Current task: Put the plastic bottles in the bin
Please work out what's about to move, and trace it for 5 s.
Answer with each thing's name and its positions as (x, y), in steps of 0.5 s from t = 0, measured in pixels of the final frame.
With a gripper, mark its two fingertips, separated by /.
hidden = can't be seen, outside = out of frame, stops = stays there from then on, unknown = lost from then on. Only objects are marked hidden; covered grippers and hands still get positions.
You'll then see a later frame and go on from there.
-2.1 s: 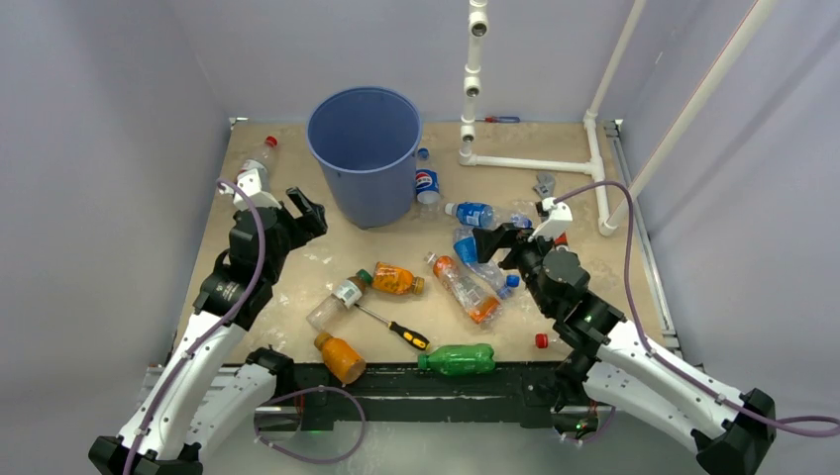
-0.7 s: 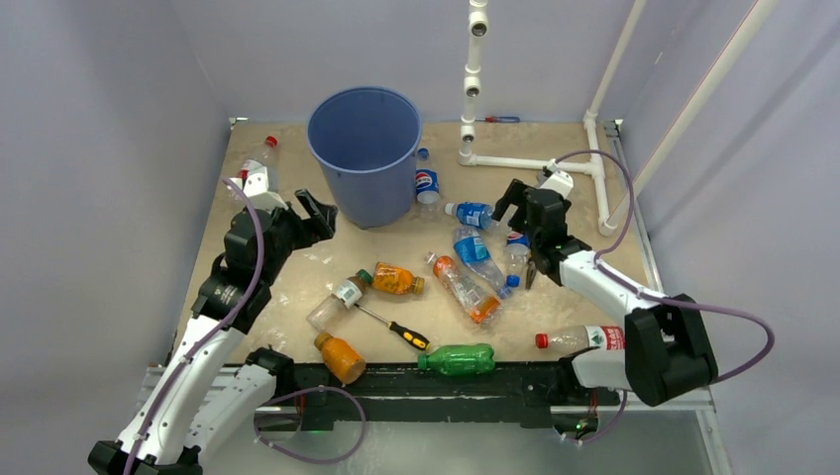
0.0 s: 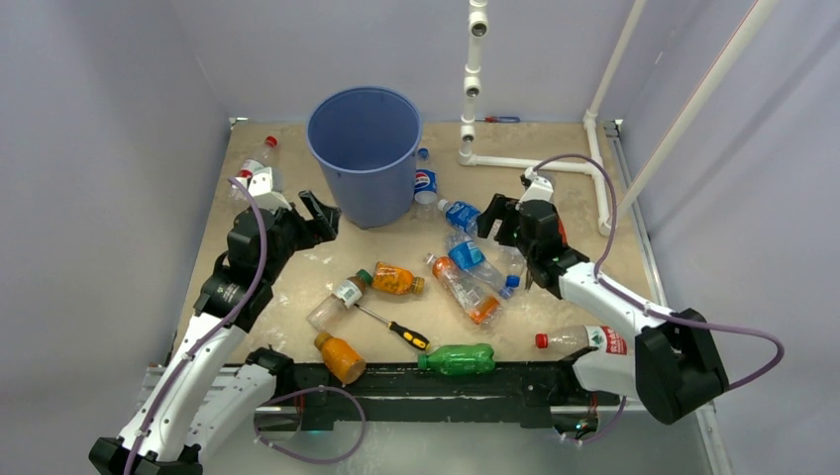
blue-label bottle with white cap: (467, 220) (467, 222) (467, 223) (466, 225) (476, 218) (492, 213) (459, 247) (449, 249) (449, 243) (436, 232) (398, 194)
robot's left gripper: (305, 216)/(337, 209) (305, 216)/(338, 210) (308, 216)/(340, 211) (309, 217)/(341, 211) (309, 216)/(340, 210) (310, 200)/(340, 197) (383, 171)/(401, 191) (434, 198)/(447, 224) (433, 194)/(446, 214) (439, 199)/(445, 208) (387, 165)/(397, 173)
robot's right gripper: (479, 217)/(509, 222) (468, 201)/(502, 204) (461, 221)/(491, 219) (455, 232)/(484, 228) (466, 229)/(488, 227) (477, 226)/(495, 214) (444, 262)/(454, 239) (430, 260)/(440, 237) (431, 256)/(442, 235) (430, 258)/(441, 237) (458, 257)/(480, 226)

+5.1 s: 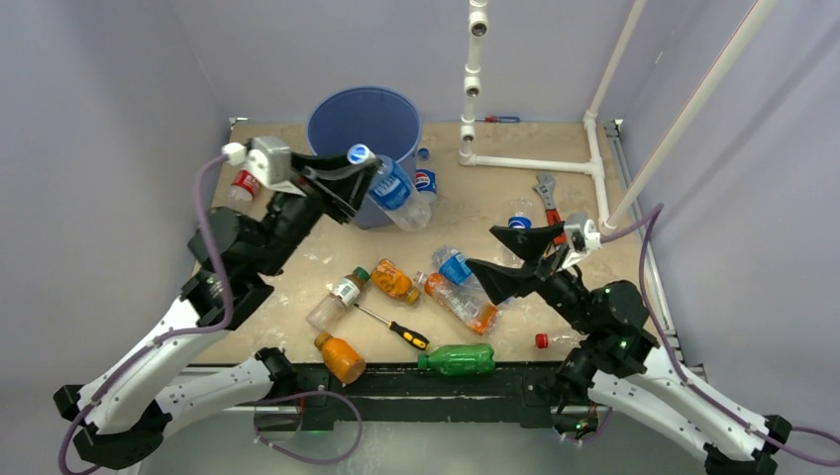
blue-label bottle with white cap: (392, 189) (353, 134) hidden (391, 150) hidden hidden hidden hidden hidden hidden hidden
Pepsi bottle: (520, 243) (520, 243) (520, 243) (520, 243) (520, 243) (520, 243) (520, 243) (520, 243) (518, 241) (516, 226) (488, 230)
robot's left gripper: (367, 149)/(379, 157) (357, 75)/(374, 78) (368, 92)/(382, 94) (393, 114)/(405, 117) (391, 123)/(419, 130) (323, 134)/(368, 134) (326, 215)/(362, 216) (329, 217)/(364, 220) (332, 219)/(366, 222) (332, 219)/(366, 222) (349, 215)/(381, 225)
robot's right gripper: (466, 258)/(489, 227) (461, 266)/(486, 245) (461, 267)/(487, 249) (460, 266)/(486, 249) (461, 264)/(488, 249) (493, 240)/(527, 248) (526, 223)/(558, 244) (506, 246)/(538, 262) (501, 249)/(529, 262) (501, 247)/(522, 255) (468, 245)/(484, 237)

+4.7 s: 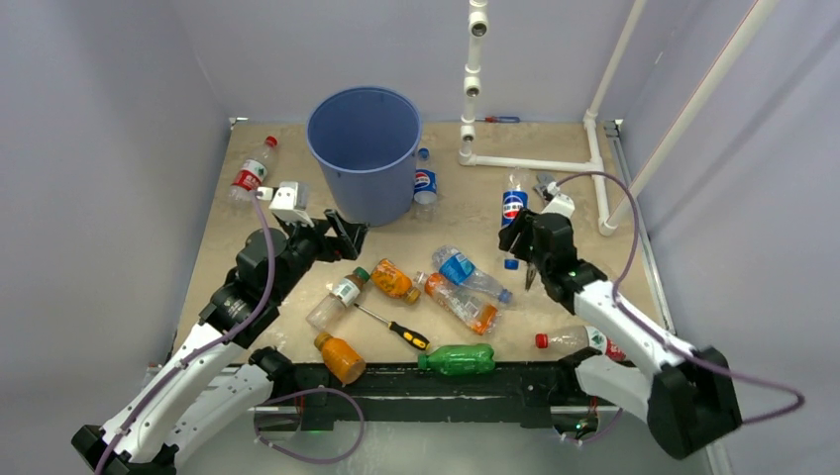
Pepsi bottle: (515, 215) (465, 244) (416, 272) (406, 279) (405, 270) (393, 238) (379, 217) (381, 216) (381, 213) (422, 177) (401, 133)
robot's left gripper: (332, 219)/(367, 222) (367, 217)/(392, 238) (384, 224)/(400, 255) (394, 235)/(402, 258) (394, 233)/(400, 256) (355, 190)/(358, 208) (344, 179)/(338, 188) (344, 180)/(338, 189) (344, 179)/(337, 189) (303, 177)/(314, 181) (233, 206)/(265, 185)
robot's right gripper: (501, 232)/(522, 238) (439, 279)/(449, 262) (416, 303)/(423, 281) (414, 304)/(421, 282) (424, 304)/(436, 268) (462, 295)/(465, 258) (461, 262)/(460, 233) (458, 237)/(456, 211) (449, 225)/(448, 216) (486, 202)/(488, 194) (439, 119)/(453, 117)

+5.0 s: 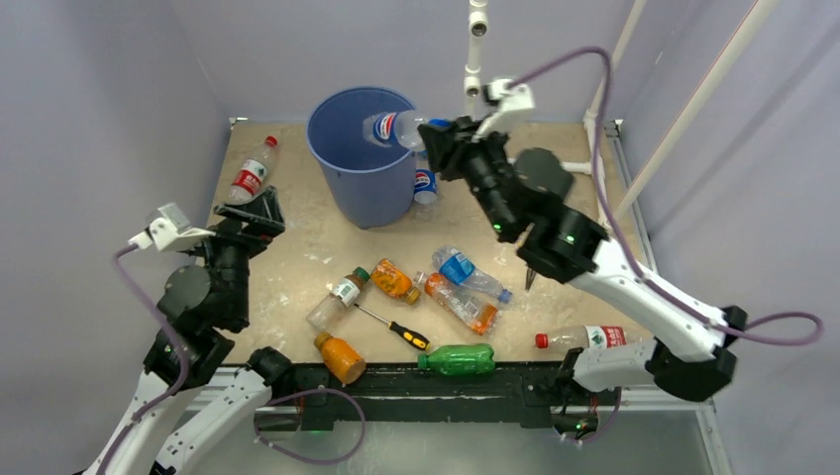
Pepsi bottle: (399, 130) (372, 125) (358, 136) (357, 161) stops
crumpled blue-label bottle: (469, 273) (469, 273) (469, 273) (469, 273) (469, 273) (469, 273) (469, 273) (468, 274) (474, 273) (476, 267) (474, 237)
robot's left gripper: (238, 208)/(271, 186) (253, 220)/(288, 198) (250, 224)/(285, 202) (258, 222)/(294, 202) (262, 222)/(299, 203) (270, 222)/(308, 206) (275, 226)/(315, 212) (282, 226)/(322, 215) (284, 227)/(324, 217) (284, 227)/(323, 217) (294, 226)/(332, 218)
robot's right gripper: (425, 122)/(440, 119) (370, 114)/(384, 109) (351, 112)/(363, 108) (341, 137)/(369, 125) (366, 120)/(403, 109) (457, 216)/(490, 211) (454, 274)/(483, 269) (455, 286)/(483, 283) (461, 276)/(473, 275) (472, 262)/(473, 262) (477, 240)/(478, 240)

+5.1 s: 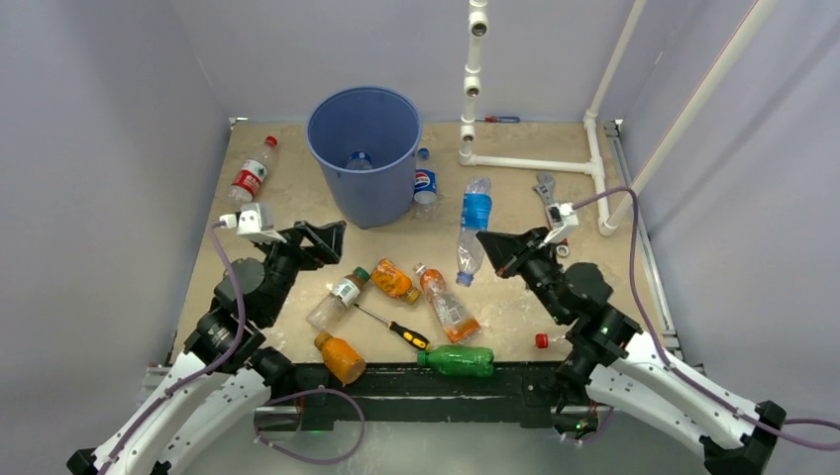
crumpled blue-label bottle: (474, 228) (454, 221) (446, 219) (447, 220) (441, 217) (433, 209) (424, 213) (435, 213) (460, 213) (469, 217) (481, 214)
robot's left gripper: (307, 224)/(343, 221) (411, 250)/(427, 271) (428, 260)/(441, 285) (438, 258)/(445, 272) (431, 260)/(436, 269) (410, 244)/(417, 258) (399, 244)/(406, 258) (398, 244)/(404, 258) (379, 214)/(407, 258) (397, 202)/(408, 243) (405, 207)/(397, 247)
robot's right gripper: (479, 232)/(479, 232) (467, 228)/(467, 228) (462, 226)/(462, 225) (462, 226)/(462, 226) (460, 237)/(469, 223) (476, 220)/(496, 198) (432, 208)/(462, 192) (413, 190)/(436, 178) (451, 197)/(461, 186) (480, 208)/(481, 193) (505, 203)/(501, 189)

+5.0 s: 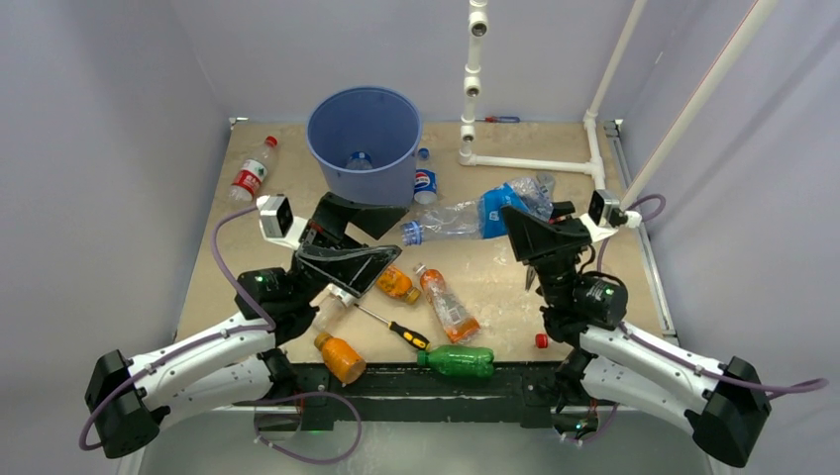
crumpled blue-label bottle: (482, 214) (470, 215) (469, 214) (437, 163) (385, 98) hidden hidden (395, 154) stops
robot's left gripper: (404, 207)/(397, 246) (427, 213)/(426, 237) (424, 213)/(426, 229) (389, 159)/(400, 173) (363, 94)/(385, 96) (380, 98)/(398, 101) (395, 128)/(410, 132) (378, 116)/(418, 124) (286, 143)/(333, 138) (303, 209)/(345, 206) (312, 214)/(351, 214)
robot's right gripper: (504, 203)/(499, 188) (486, 201)/(480, 190) (488, 208)/(484, 196) (510, 231)/(513, 205) (510, 239)/(529, 228) (496, 243)/(519, 233) (493, 244)/(516, 236) (492, 244)/(516, 236) (475, 246)/(504, 244) (438, 260)/(472, 258) (419, 284)/(449, 273)

